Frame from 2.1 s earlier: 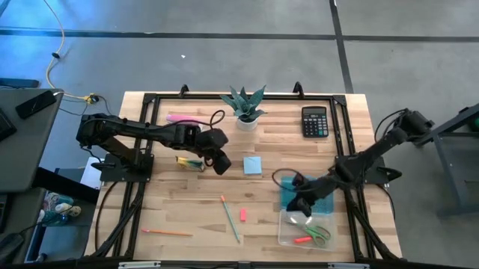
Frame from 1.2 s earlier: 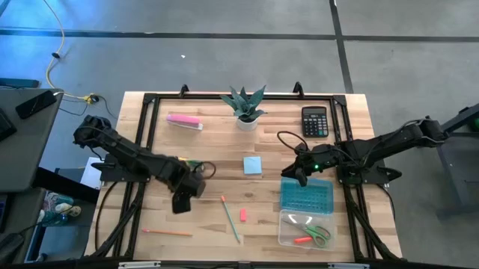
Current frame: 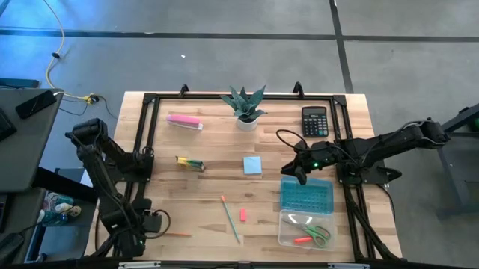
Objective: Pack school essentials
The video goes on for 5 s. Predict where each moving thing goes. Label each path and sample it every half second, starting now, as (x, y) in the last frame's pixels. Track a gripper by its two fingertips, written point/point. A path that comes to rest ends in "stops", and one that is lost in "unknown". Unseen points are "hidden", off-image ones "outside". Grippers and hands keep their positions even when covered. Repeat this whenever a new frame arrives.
orange pencil: (167, 232) (167, 232) (167, 232) (167, 232) (167, 231) (174, 228) (194, 213) (219, 187) (233, 169) (241, 151) (250, 140)
robot's left gripper: (147, 226)/(144, 238) (149, 229)/(147, 240) (148, 227)/(146, 238) (144, 228)/(142, 237) (145, 231)/(145, 232) (149, 233)/(149, 234) (175, 216)/(175, 217) (206, 191)/(206, 192) (218, 178)/(218, 179) (234, 164)/(234, 165) (247, 160)/(247, 161)
robot's right gripper: (281, 172)/(281, 169) (280, 172)/(281, 169) (280, 171)/(281, 169) (280, 171)/(281, 169) (280, 171)/(281, 169) (280, 171)/(281, 169) (280, 171)/(281, 168) (278, 170)/(278, 168) (274, 159)/(275, 153) (267, 153)/(268, 147) (259, 144)/(261, 137)

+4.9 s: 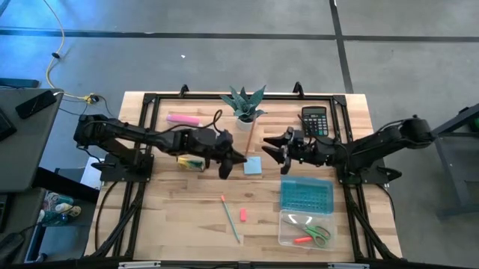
orange pencil: (250, 140) (250, 140) (250, 140) (249, 140) (249, 145) (257, 164) (283, 184) (295, 207) (306, 227) (306, 231) (308, 232)
robot's left gripper: (247, 159)/(247, 160) (247, 162)/(247, 163) (247, 162)/(247, 162) (246, 160)/(246, 161) (245, 159)/(246, 163) (237, 160)/(239, 168) stops
robot's right gripper: (261, 146)/(263, 139) (248, 142)/(249, 135) (241, 143)/(242, 139) (242, 142)/(242, 141) (242, 145)/(242, 145) (251, 165)/(251, 164) (279, 191)/(280, 191) (297, 211)/(298, 211) (305, 227)/(305, 227) (304, 230)/(305, 227) (300, 229)/(301, 224)

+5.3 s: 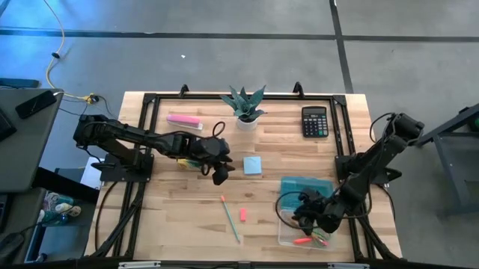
robot's left gripper: (232, 162)/(234, 169) (229, 169)/(229, 178) (230, 180)/(226, 190) (223, 194)/(217, 204) (213, 205)/(205, 213) (219, 205)/(211, 211) (225, 198)/(217, 204) (226, 198)/(219, 203) (222, 202)/(220, 204) (221, 203)/(220, 204) (218, 203)/(218, 204)
robot's right gripper: (291, 217)/(293, 213) (273, 205)/(275, 201) (261, 201)/(264, 198) (254, 216)/(257, 212) (257, 214)/(261, 210) (258, 215)/(262, 211) (255, 210)/(260, 207) (255, 206)/(259, 203) (254, 205)/(259, 202) (257, 212)/(262, 209) (259, 214)/(263, 211)

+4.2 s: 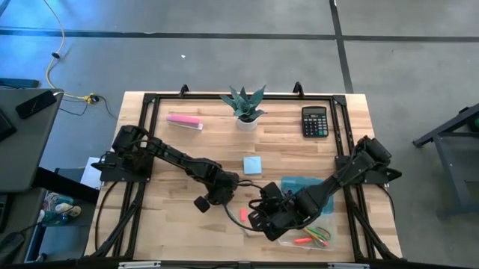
teal pencil: (234, 217) (234, 218) (235, 219) (246, 217) (258, 212) (270, 207) (279, 202) (281, 197) stops
robot's left gripper: (221, 202)/(220, 203) (218, 203)/(218, 204) (219, 205)/(218, 205) (228, 207)/(227, 207) (240, 208)/(239, 209) (254, 208)/(253, 209) (258, 206)/(258, 207) (262, 205)/(262, 205) stops
robot's right gripper: (256, 208)/(260, 205) (256, 213)/(261, 210) (259, 212)/(263, 209) (269, 216)/(273, 212) (281, 219)/(284, 213) (291, 213)/(293, 207) (300, 204)/(305, 191) (311, 208)/(315, 194) (285, 203)/(291, 192) (280, 195)/(284, 190) (280, 192)/(281, 191)

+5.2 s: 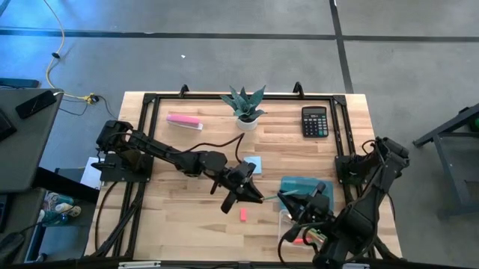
robot's left gripper: (264, 202)/(262, 204) (263, 200)/(259, 208) (259, 194)/(256, 203) (257, 188)/(255, 196) (249, 179)/(248, 187) (244, 170)/(243, 178) stops
robot's right gripper: (279, 192)/(279, 191) (276, 194)/(276, 193) (277, 203)/(277, 203) (286, 211)/(286, 211) (294, 215)/(294, 215) (301, 221)/(301, 220) (308, 226)/(308, 226) (308, 220)/(308, 220) (309, 222)/(309, 222) (311, 224)/(311, 224) (311, 230)/(311, 230)

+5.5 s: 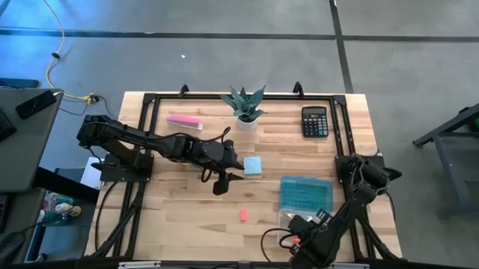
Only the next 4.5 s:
robot's left gripper: (244, 170)/(243, 178) (244, 170)/(243, 178) (240, 168)/(239, 176) (229, 162)/(228, 171) (208, 157)/(207, 166) (183, 148)/(184, 156) (176, 149)/(178, 156) (180, 154)/(181, 161) (184, 148)/(185, 156) (183, 140)/(186, 146)
robot's right gripper: (309, 230)/(310, 229) (307, 232)/(311, 226) (300, 227)/(306, 222) (287, 217)/(294, 213) (263, 209)/(269, 205) (235, 195)/(239, 190) (225, 190)/(230, 185) (227, 189)/(231, 183) (245, 189)/(251, 185) (249, 200)/(255, 198)

